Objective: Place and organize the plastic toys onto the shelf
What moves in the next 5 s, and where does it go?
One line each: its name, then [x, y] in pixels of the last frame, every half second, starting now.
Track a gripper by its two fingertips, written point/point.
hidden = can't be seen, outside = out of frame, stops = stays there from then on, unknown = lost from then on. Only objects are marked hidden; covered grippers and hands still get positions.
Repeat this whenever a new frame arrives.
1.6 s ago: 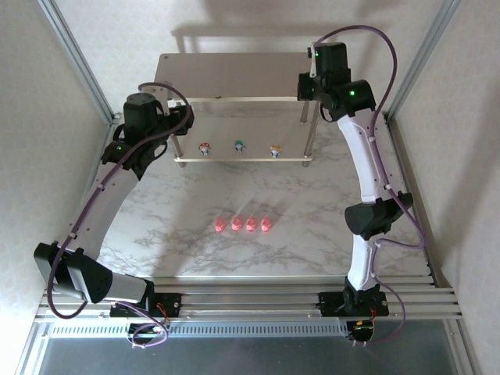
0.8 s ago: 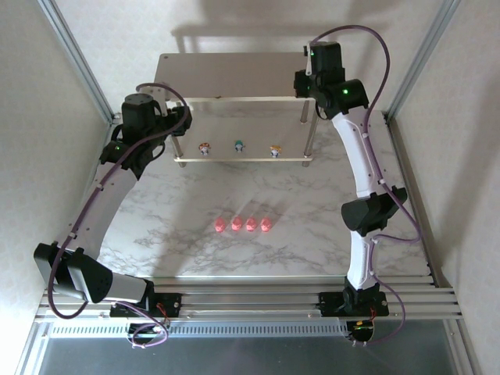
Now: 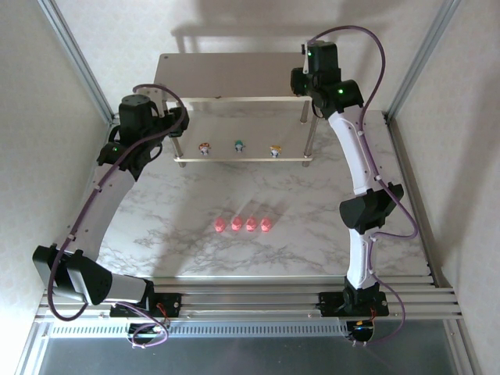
pink toy pig: [220, 225] [220, 225] [220, 225] [220, 225] [220, 225] hidden hidden hidden [183, 82] hidden hidden
robot's left gripper: [168, 113]/[183, 111] [167, 114]/[182, 112] [170, 128]/[187, 127] [197, 192]/[213, 192] [208, 218]/[222, 218] [211, 224]/[223, 224] [216, 224]/[220, 224] [216, 193]/[219, 194] [180, 77]/[184, 76] [181, 81]/[185, 81] [180, 81]/[184, 81]
robot's right gripper: [298, 77]/[306, 77] [292, 79]/[307, 79] [288, 78]/[314, 79] [324, 90]/[355, 91] [314, 132]/[341, 134] [316, 134]/[343, 136] [315, 134]/[343, 136] [315, 135]/[342, 137] [310, 136]/[337, 137] [309, 134]/[335, 135] [306, 133]/[332, 134]

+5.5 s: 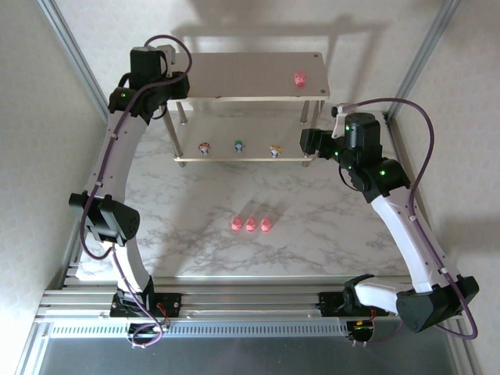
pink toy pig: [266, 225] [266, 225] [266, 225] [266, 225] [266, 225] [266, 225] [266, 225] hidden hidden [280, 75] hidden
robot's left gripper: [178, 82]/[185, 81] [176, 82]/[188, 80] [170, 75]/[187, 73] [170, 119]/[187, 120] [189, 169]/[203, 169] [185, 168]/[200, 167] [180, 167]/[195, 166] [180, 168]/[195, 167] [190, 136]/[205, 135] [191, 128]/[206, 128] [189, 129]/[204, 128]
robot's right gripper: [306, 133]/[332, 135] [306, 133]/[332, 134] [306, 134]/[332, 135] [297, 173]/[318, 174] [263, 225]/[279, 225] [259, 225]/[273, 225] [260, 226]/[271, 226] [266, 220]/[270, 219] [272, 127]/[278, 126] [277, 83]/[284, 82] [277, 85]/[283, 84]

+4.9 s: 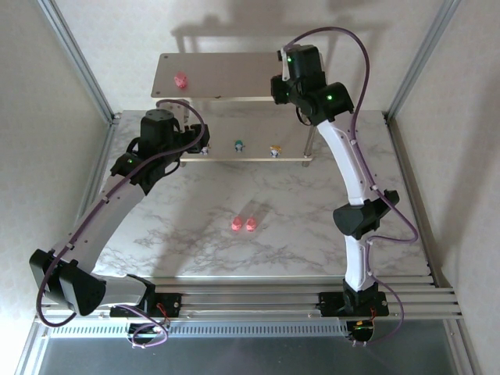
robot's left gripper: [189, 128]/[204, 128] [188, 128]/[203, 128] [188, 130]/[203, 129] [185, 130]/[200, 129] [184, 131]/[199, 131] [183, 131]/[198, 131] [181, 131]/[197, 131] [180, 131]/[196, 130] [190, 156]/[206, 157] [221, 206]/[235, 208] [227, 218]/[241, 220]
robot's right gripper: [278, 84]/[284, 84] [274, 86]/[280, 85] [272, 85]/[280, 84] [268, 83]/[278, 81] [268, 80]/[277, 79] [266, 80]/[279, 80] [257, 80]/[279, 79] [259, 72]/[284, 73] [264, 74]/[291, 72] [294, 116]/[322, 113] [305, 130]/[334, 128]

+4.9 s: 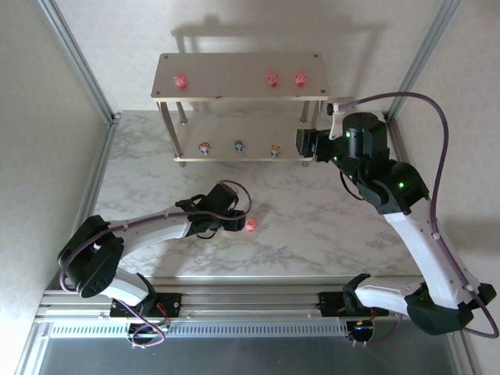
robot's left gripper: [226, 217]/[241, 219] [228, 222]/[242, 225] [232, 220]/[243, 223] [234, 218]/[239, 220] [216, 104]/[223, 104] [208, 75]/[215, 75] [207, 76]/[214, 77] [204, 77]/[212, 77] [201, 79]/[215, 79] [200, 77]/[216, 77] [188, 57]/[206, 56]
robot's right gripper: [303, 131]/[332, 128] [304, 132]/[333, 129] [307, 130]/[336, 128] [308, 129]/[337, 128] [295, 130]/[322, 128] [284, 121]/[311, 119] [279, 121]/[305, 118] [279, 121]/[304, 119] [279, 121]/[304, 119] [278, 121]/[304, 118] [280, 129]/[304, 127]

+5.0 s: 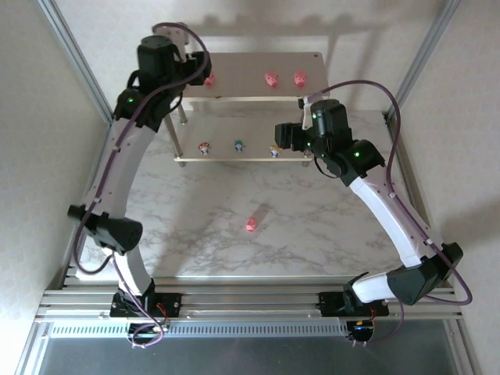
robot's left gripper: [187, 56]/[205, 55] [158, 121]/[177, 120] [156, 134]/[175, 132] [153, 134]/[172, 132] [152, 134]/[171, 132] [152, 135]/[171, 133] [158, 127]/[176, 126] [161, 121]/[178, 120] stops
robot's right gripper: [280, 130]/[304, 128] [254, 212]/[277, 210] [246, 224]/[266, 224] [243, 224]/[259, 223] [246, 225]/[256, 225] [252, 218]/[256, 218] [247, 110]/[252, 109] [251, 88]/[258, 86] [246, 79]/[253, 77] [246, 80]/[253, 77] [244, 84]/[252, 82]

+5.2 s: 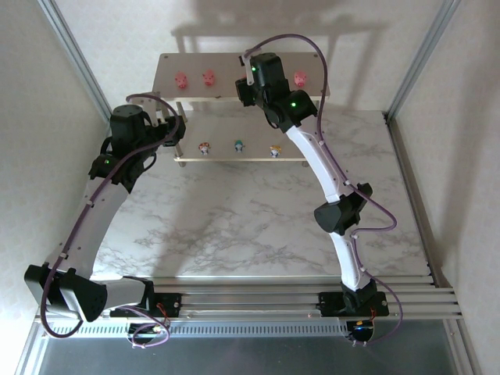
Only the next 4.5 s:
robot's right gripper: [243, 84]/[253, 81] [240, 86]/[251, 83] [236, 86]/[253, 82] [228, 77]/[254, 73] [250, 52]/[262, 50] [245, 83]/[248, 83] [245, 88]/[248, 88] [244, 87]/[247, 87] [248, 90]/[250, 89] [249, 91]/[252, 90]

